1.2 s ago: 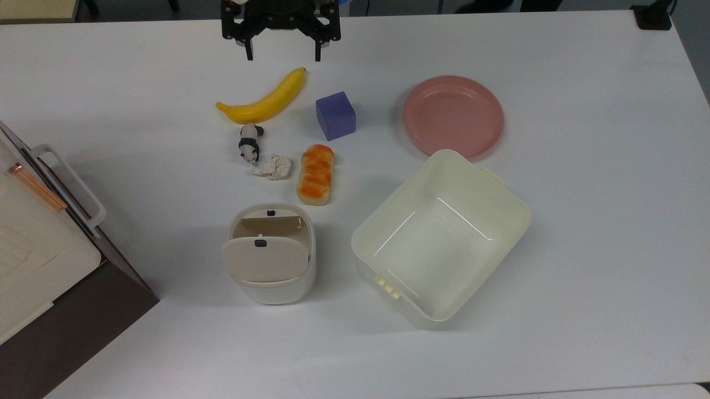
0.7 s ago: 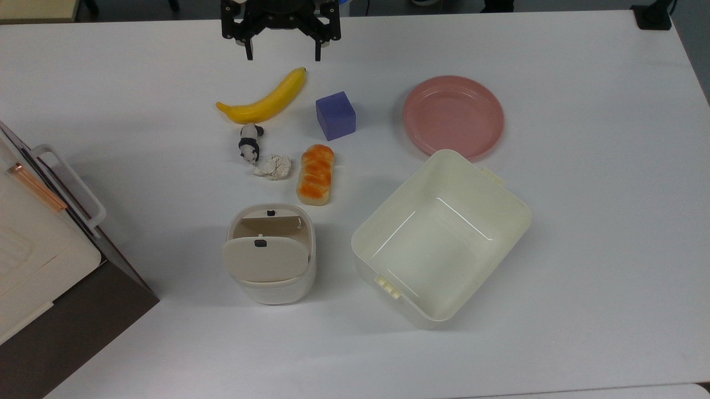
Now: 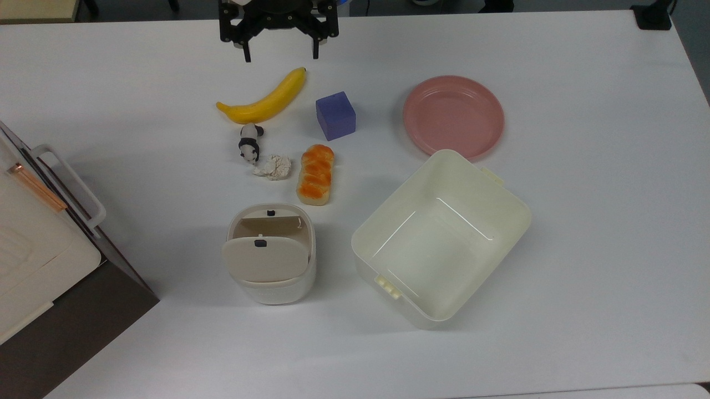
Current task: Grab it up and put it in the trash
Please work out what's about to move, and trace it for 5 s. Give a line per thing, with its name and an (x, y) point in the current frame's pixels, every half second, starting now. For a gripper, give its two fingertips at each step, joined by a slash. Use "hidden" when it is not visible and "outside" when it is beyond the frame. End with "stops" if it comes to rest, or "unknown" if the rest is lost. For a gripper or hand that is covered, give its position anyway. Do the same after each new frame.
crumpled white paper: (273, 167) (273, 167) (273, 167) (273, 167) (273, 168) (272, 168) (269, 168) (267, 168) (267, 167) (264, 160) (263, 142)
gripper: (250, 57)/(311, 55) (236, 73)/(290, 52) (248, 102)/(288, 68) (263, 148)/(296, 115) (269, 179)/(299, 147) (264, 186)/(294, 157) (261, 180)/(291, 148) (262, 180)/(287, 149) (265, 173)/(274, 161) (262, 165)/(271, 154) (257, 145)/(267, 133)

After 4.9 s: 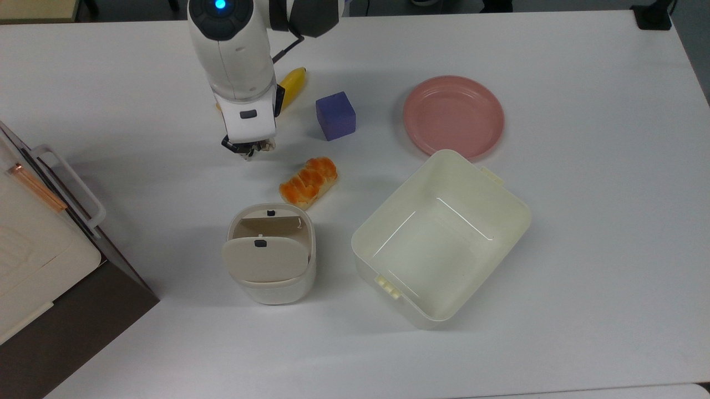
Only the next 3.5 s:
crumpled white paper: (261, 142) (271, 142) (265, 174) (255, 213) hidden hidden hidden hidden
gripper: (256, 146)/(266, 134) (265, 145)/(279, 136) (254, 180)/(275, 177) (242, 228)/(270, 226) (238, 234)/(278, 233) (253, 201)/(294, 199) (247, 107)/(299, 105) (243, 52)/(303, 54)

